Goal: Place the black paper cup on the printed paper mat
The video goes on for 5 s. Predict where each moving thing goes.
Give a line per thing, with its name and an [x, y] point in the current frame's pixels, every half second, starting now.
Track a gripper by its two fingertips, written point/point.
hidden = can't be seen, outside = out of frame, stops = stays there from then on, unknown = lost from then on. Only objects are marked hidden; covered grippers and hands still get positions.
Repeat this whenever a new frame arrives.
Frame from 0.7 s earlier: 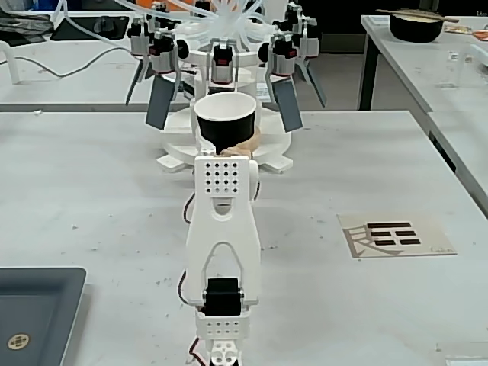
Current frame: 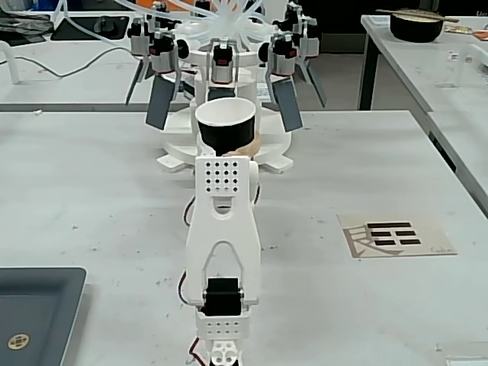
black paper cup: [226, 133] [226, 130] [228, 133] [233, 145] [256, 162] [282, 166] [322, 169] [359, 170] [396, 170] [407, 184] [408, 197]
white and tan robot gripper: [211, 124]/[246, 125] [210, 121]/[248, 123] [211, 125]/[251, 127] [214, 136]/[258, 139] [239, 152]/[284, 156] [266, 154]/[312, 159] [307, 156]/[352, 163] [345, 156]/[388, 167] [384, 156]/[425, 171] [395, 170]/[436, 185] [395, 182]/[436, 199]

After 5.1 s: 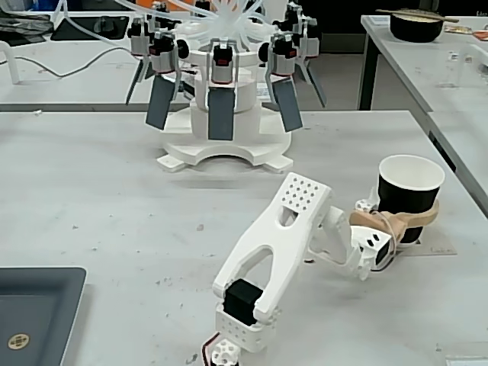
white and tan robot gripper: [395, 184]/[435, 201] [377, 178]/[432, 205] [364, 177]/[444, 211] [343, 163]/[424, 197] [321, 149]/[405, 182] [283, 144]/[363, 169] [235, 144]/[307, 157] [192, 141]/[258, 142] [195, 126]/[253, 128] [201, 118]/[249, 120] [211, 120]/[247, 124]

